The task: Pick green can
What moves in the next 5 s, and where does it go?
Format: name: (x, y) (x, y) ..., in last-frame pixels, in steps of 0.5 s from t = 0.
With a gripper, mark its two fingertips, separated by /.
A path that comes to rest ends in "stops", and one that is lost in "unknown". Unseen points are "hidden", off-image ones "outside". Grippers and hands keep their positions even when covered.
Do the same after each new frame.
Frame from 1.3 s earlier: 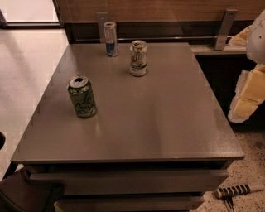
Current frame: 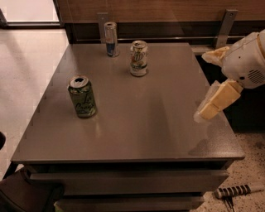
green La Croix can: (82, 97) (82, 97) (82, 97) (82, 97) (82, 97) (82, 97) (82, 97) (82, 97) (82, 97) (77, 101) (74, 104)
robot gripper: (197, 119)/(203, 56) (168, 124)/(181, 67) (140, 118)/(158, 63) (134, 116)/(152, 60) (123, 116)/(143, 61) (108, 115)/(131, 62) (92, 121)/(115, 67) (78, 129)/(102, 73) (66, 126)/(86, 79) (66, 115)/(77, 86) (65, 112)/(73, 89)

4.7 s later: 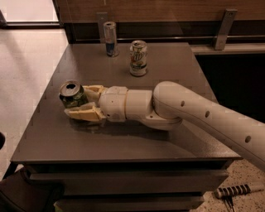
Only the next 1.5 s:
green La Croix can: (75, 102) (73, 104) (73, 105) (75, 92)
robot gripper: (66, 111)/(75, 89) (64, 113)/(73, 90) (64, 113)/(72, 90) (66, 102)/(74, 77)

